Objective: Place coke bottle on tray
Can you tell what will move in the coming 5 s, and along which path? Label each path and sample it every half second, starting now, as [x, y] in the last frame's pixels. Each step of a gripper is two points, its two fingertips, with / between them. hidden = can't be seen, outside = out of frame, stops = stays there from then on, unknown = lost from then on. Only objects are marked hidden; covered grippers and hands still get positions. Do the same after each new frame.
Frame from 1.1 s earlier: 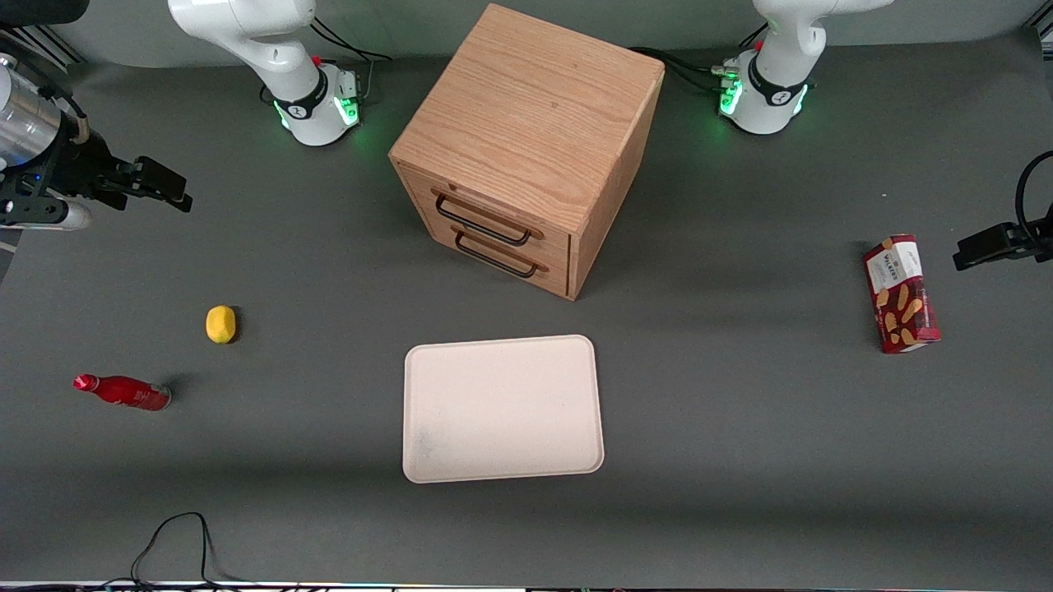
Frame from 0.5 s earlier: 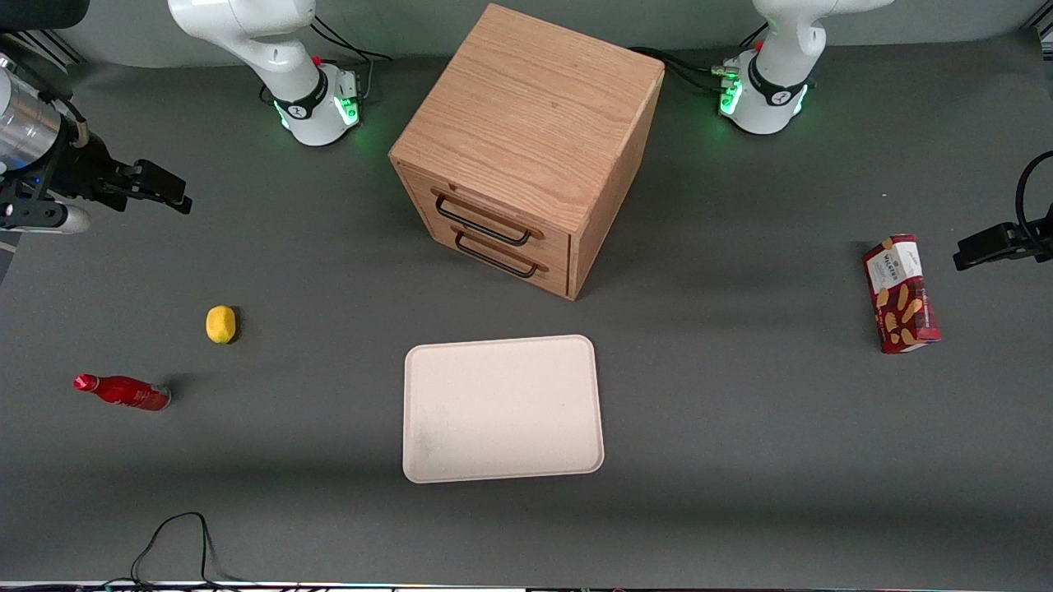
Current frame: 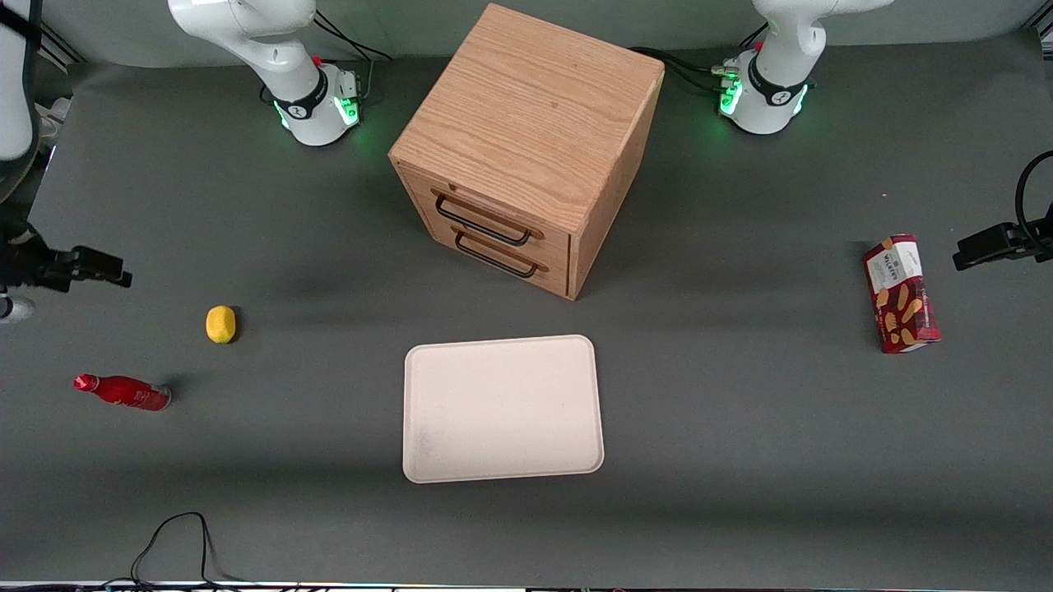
red coke bottle: [127, 391] [127, 391] [127, 391] [127, 391] [127, 391] [123, 394] [114, 399] [147, 379] [257, 373] [369, 406] [418, 439]
gripper: [73, 285]/[129, 280] [43, 336]/[99, 324] [55, 370]/[106, 355] [71, 388]/[120, 373] [85, 389]/[123, 377] [94, 387]/[111, 382] [78, 397]/[96, 390] [101, 373]/[120, 370] [208, 358]/[230, 355] [350, 399]/[370, 396] [395, 436]/[414, 432]

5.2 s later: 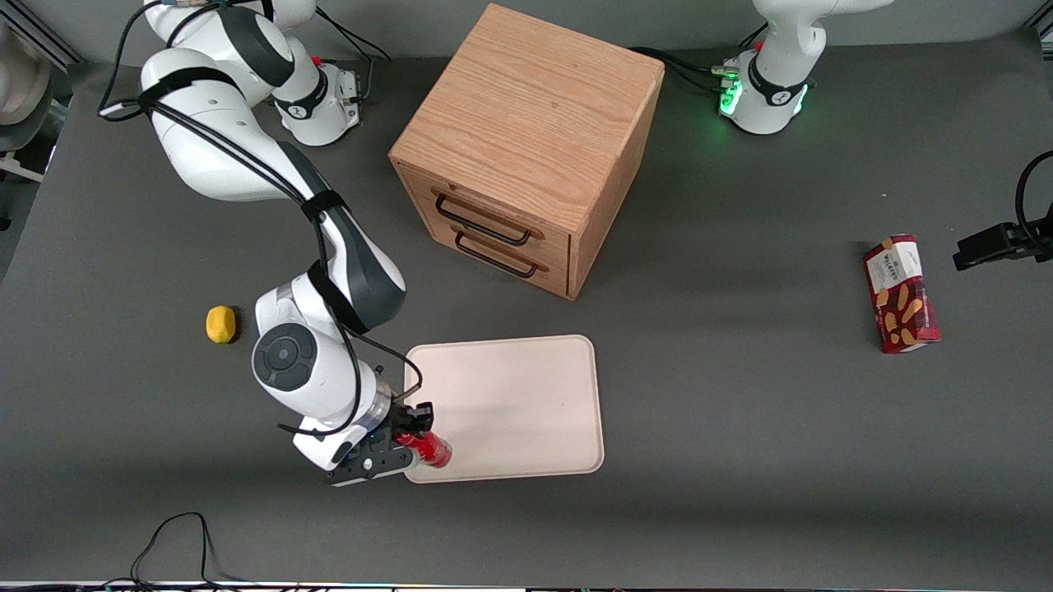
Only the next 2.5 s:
gripper: [402, 438]/[421, 434] [401, 445]/[426, 438] [374, 447]/[426, 435] [281, 386]/[338, 381] [166, 260]/[222, 263] [146, 214]/[202, 217]

